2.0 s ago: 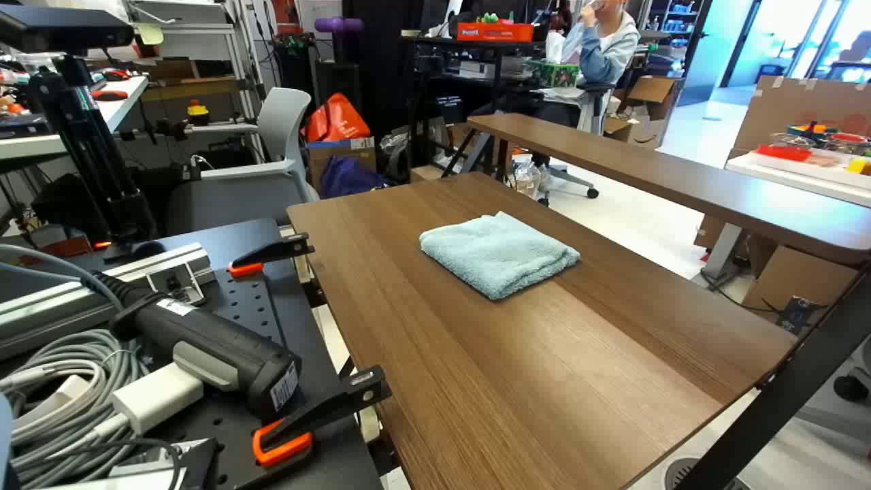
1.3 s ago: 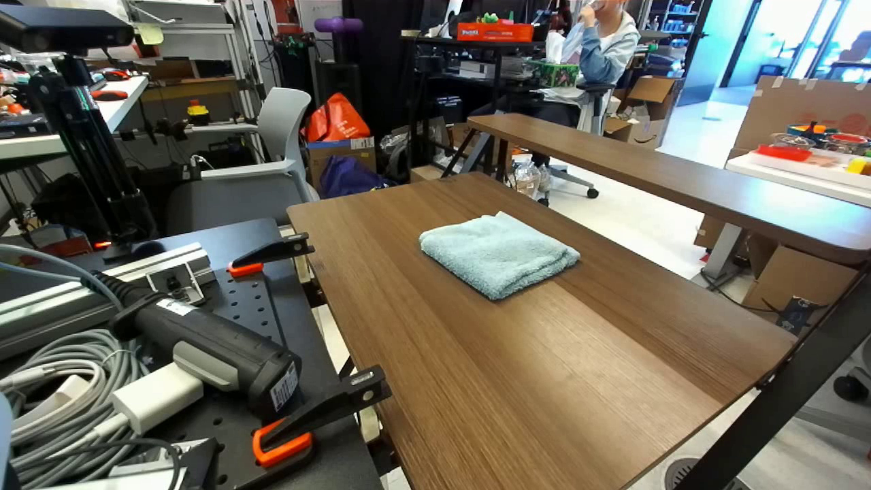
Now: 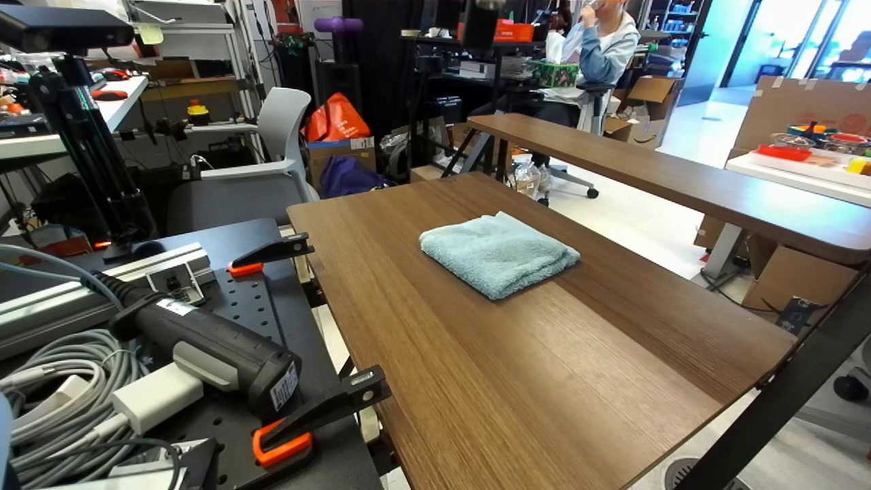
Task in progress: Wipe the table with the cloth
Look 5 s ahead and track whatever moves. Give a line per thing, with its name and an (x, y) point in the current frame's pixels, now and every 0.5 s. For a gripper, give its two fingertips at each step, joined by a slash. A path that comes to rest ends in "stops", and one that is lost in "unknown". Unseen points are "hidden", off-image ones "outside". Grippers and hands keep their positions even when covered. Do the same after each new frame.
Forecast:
light blue folded cloth: (499, 253) (499, 253) (499, 253) (499, 253) (499, 253) (499, 253) (499, 253) (499, 253) (486, 251) (474, 249) (456, 243)
gripper: (477, 47)/(448, 29) (546, 121)/(506, 91) (506, 145)/(491, 107) (505, 210)/(494, 182) (516, 247)/(504, 222) (513, 252)/(502, 227) (507, 255)/(498, 231) (496, 257)/(492, 233) (494, 261)/(494, 239) (497, 259)/(500, 239) (441, 249)/(438, 237)

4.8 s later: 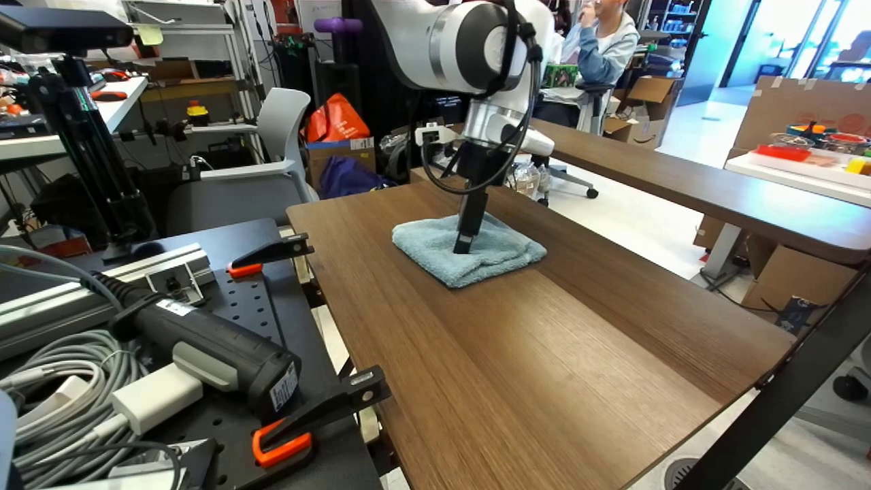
light blue folded cloth: (467, 248) (439, 236) (411, 225) (406, 215) (416, 200) (433, 198) (440, 213) (439, 222) (467, 234) (503, 251) (533, 261)
gripper: (462, 257)/(462, 242) (414, 233)/(407, 225) (402, 225)/(394, 218) (406, 221)/(397, 215) (419, 201)/(414, 192) (431, 207)/(432, 197) (447, 222)/(447, 213) (437, 229)/(438, 222) (455, 235)/(462, 229) (502, 265)/(518, 256) (499, 266)/(518, 259)

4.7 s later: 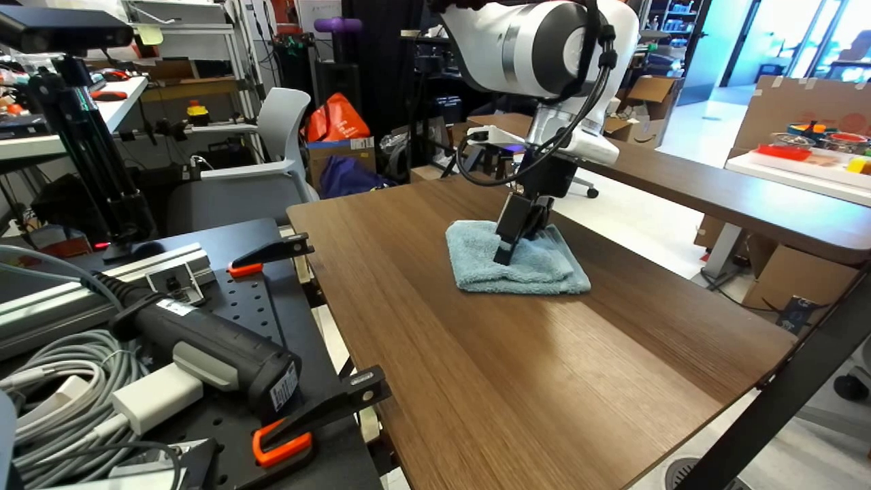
light blue folded cloth: (514, 257) (542, 263) (569, 269) (598, 303) (628, 356) (595, 349) (520, 303) (457, 262) (458, 249) (494, 258) (508, 276)
gripper: (502, 266)/(520, 258) (500, 265)/(518, 258) (538, 272)/(564, 262) (598, 319)/(635, 298) (624, 386)/(668, 357) (593, 415)/(617, 365) (515, 362)/(523, 316) (455, 284)/(456, 256) (456, 271)/(457, 245) (494, 281)/(494, 252) (512, 281)/(508, 245)

